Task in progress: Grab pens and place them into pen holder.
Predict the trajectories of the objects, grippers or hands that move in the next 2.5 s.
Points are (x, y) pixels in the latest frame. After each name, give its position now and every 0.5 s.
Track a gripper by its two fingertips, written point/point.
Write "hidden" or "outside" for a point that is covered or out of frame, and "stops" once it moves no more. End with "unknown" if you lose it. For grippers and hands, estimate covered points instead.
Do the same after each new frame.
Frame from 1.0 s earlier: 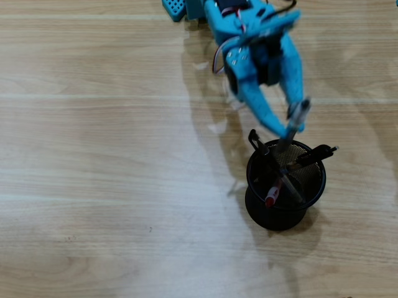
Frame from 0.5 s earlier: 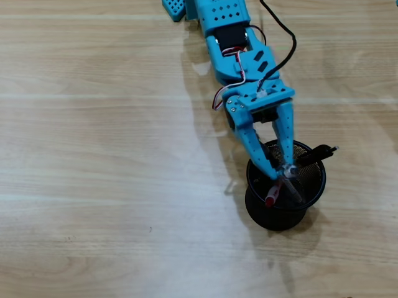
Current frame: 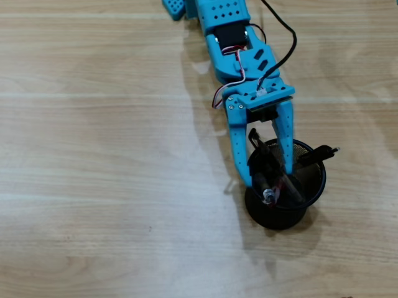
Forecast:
blue robot gripper: (249, 186)/(289, 173) (256, 109)/(264, 110) (202, 77)/(205, 78) (198, 66)/(200, 67) (197, 71)/(198, 70) (197, 72)/(198, 70)

